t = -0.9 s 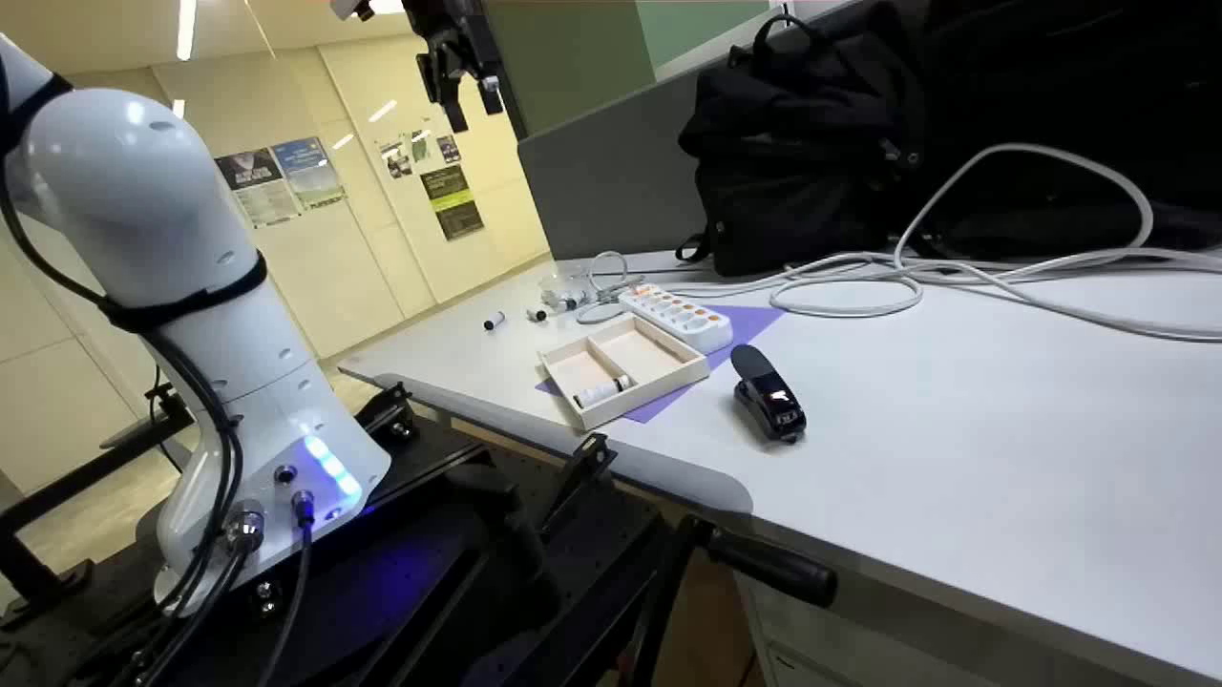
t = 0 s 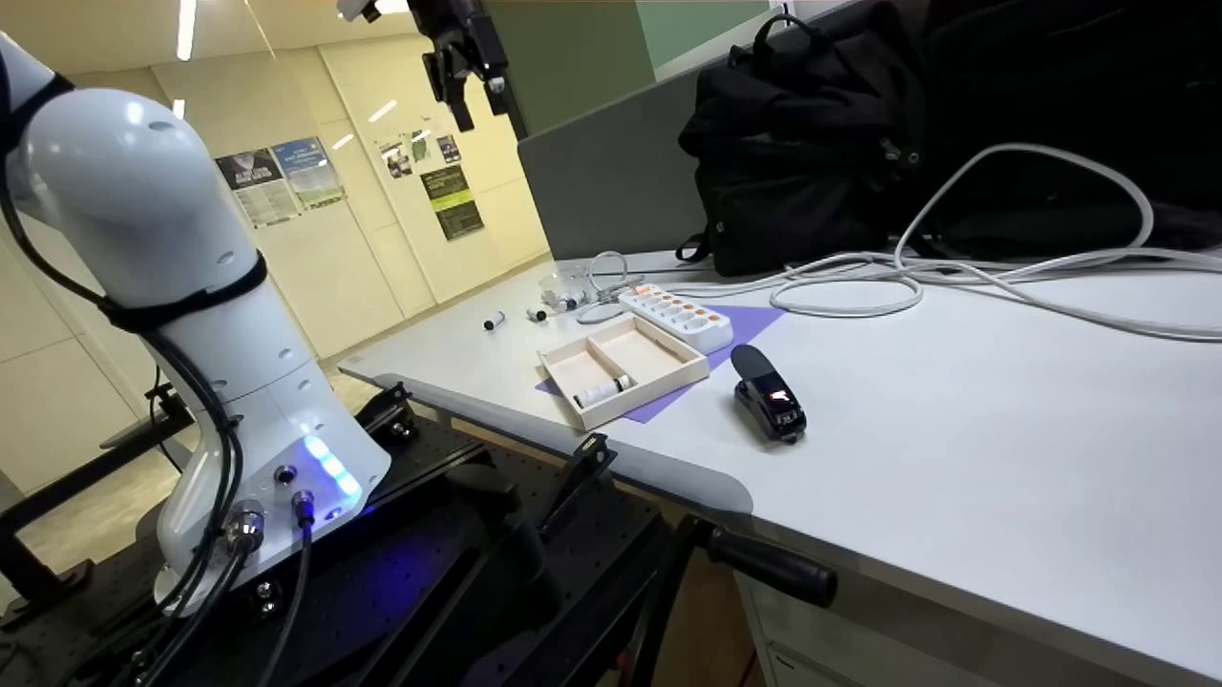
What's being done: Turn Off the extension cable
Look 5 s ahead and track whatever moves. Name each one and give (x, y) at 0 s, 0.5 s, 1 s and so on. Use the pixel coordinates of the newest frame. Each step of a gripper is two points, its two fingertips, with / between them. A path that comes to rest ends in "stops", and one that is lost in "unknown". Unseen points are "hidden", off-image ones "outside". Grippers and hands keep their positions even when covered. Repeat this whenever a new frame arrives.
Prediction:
gripper: (503, 113)/(470, 128) (604, 137)/(580, 141) (649, 178)/(643, 177) (648, 182)/(647, 182) (636, 215)/(635, 214) (649, 247)/(648, 247) (651, 267)/(651, 266) (644, 282)/(644, 281) stops

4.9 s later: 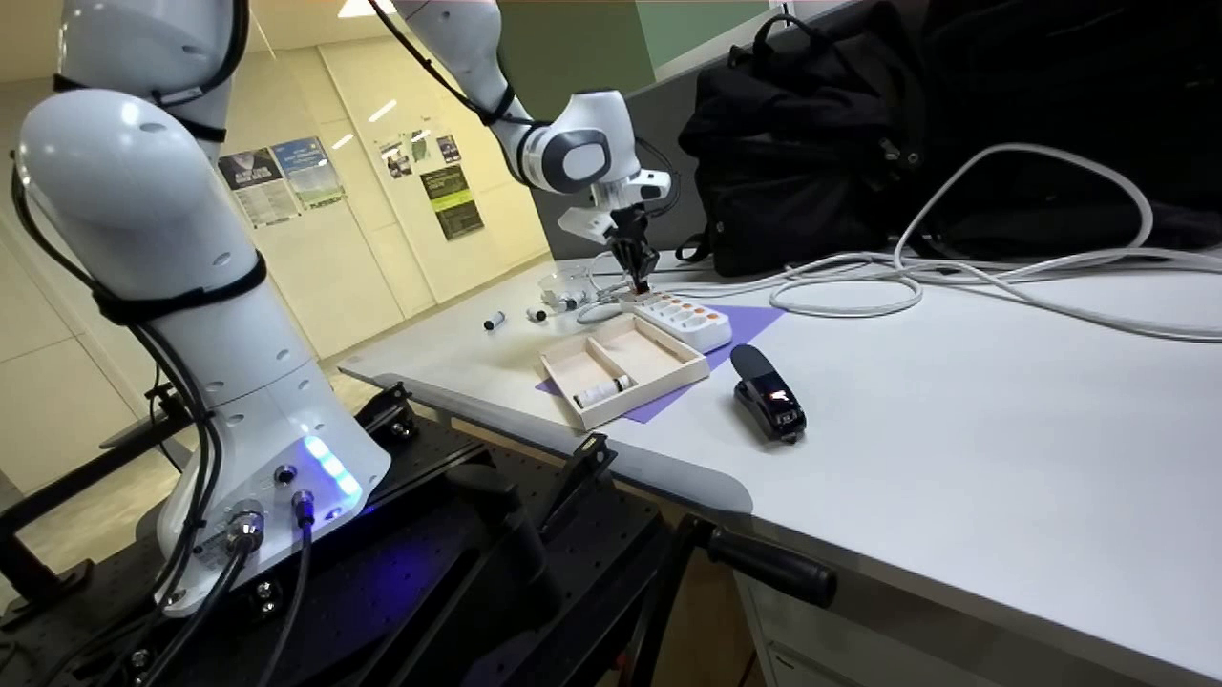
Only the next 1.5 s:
gripper: (643, 290)/(643, 290) (643, 290)/(642, 290) (637, 291)/(637, 291) (625, 248)/(625, 248)

